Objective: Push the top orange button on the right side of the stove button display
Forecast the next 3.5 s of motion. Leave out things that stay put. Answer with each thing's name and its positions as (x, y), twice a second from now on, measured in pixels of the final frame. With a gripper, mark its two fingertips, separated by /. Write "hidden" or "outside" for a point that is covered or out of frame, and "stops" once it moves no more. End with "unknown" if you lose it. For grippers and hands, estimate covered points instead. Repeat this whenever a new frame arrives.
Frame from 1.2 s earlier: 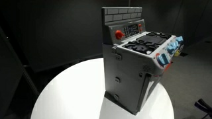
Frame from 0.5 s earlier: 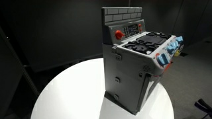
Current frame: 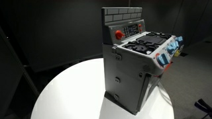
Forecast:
black robot gripper: outside (189, 17)/(198, 18) (168, 22)/(177, 23) (154, 24)/(163, 25) (146, 25)/(155, 26) (142, 26)/(151, 26) (145, 26)/(154, 26) (151, 25)/(161, 26)

